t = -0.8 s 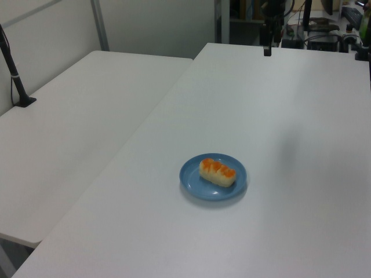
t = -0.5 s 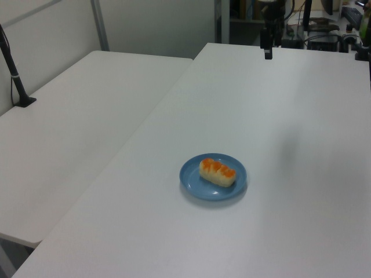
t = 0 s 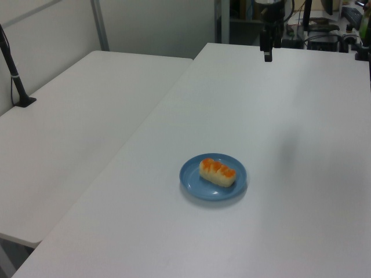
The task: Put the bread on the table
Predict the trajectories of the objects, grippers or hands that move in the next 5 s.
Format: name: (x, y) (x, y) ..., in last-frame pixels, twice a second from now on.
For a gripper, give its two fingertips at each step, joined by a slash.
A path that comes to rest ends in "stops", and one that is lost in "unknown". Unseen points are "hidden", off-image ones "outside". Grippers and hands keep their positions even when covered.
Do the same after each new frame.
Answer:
bread roll with orange top: (217, 173) (217, 173) (217, 173) (217, 173) (218, 172) (216, 167) (223, 119) (246, 91) (253, 91) (256, 93) (256, 93)
gripper: (278, 49)/(269, 61) (264, 69)/(254, 81) (236, 132)/(223, 148) (228, 152)/(213, 169) (226, 159)/(212, 174) (219, 167)/(216, 170) (223, 115)/(220, 118) (249, 86)/(247, 90) (257, 88)/(255, 93) (259, 72)/(250, 85) (267, 55)/(257, 68)

